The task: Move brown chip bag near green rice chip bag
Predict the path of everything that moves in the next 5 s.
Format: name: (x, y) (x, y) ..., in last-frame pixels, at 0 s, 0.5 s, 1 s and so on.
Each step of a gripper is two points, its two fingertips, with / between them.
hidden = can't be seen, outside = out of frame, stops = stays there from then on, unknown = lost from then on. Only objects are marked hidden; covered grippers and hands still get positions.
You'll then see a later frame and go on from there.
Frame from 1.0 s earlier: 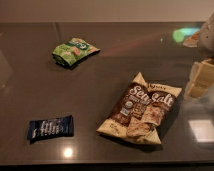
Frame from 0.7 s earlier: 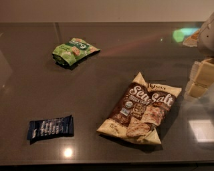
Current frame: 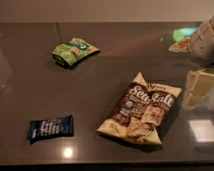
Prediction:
brown chip bag: (141, 111) (141, 111) (141, 111) (141, 111) (141, 111) (139, 108) (138, 104) (133, 87) (126, 71) (118, 62) (111, 56)
robot gripper: (169, 49)/(185, 107) (151, 59)/(177, 116) (137, 69)/(170, 123) (133, 79)/(168, 128) (133, 90)/(163, 129) (135, 99)/(154, 118) (137, 96)/(147, 104) (133, 78)/(141, 85) (126, 62)/(133, 69) (119, 53)/(126, 60) (111, 48)/(118, 54)

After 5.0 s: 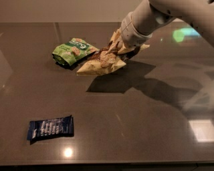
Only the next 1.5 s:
brown chip bag: (111, 56) (107, 58) (102, 59) (100, 60)
robot gripper: (111, 48)/(118, 54) (107, 49)/(114, 55) (103, 51)/(109, 57) (100, 52)/(106, 57)

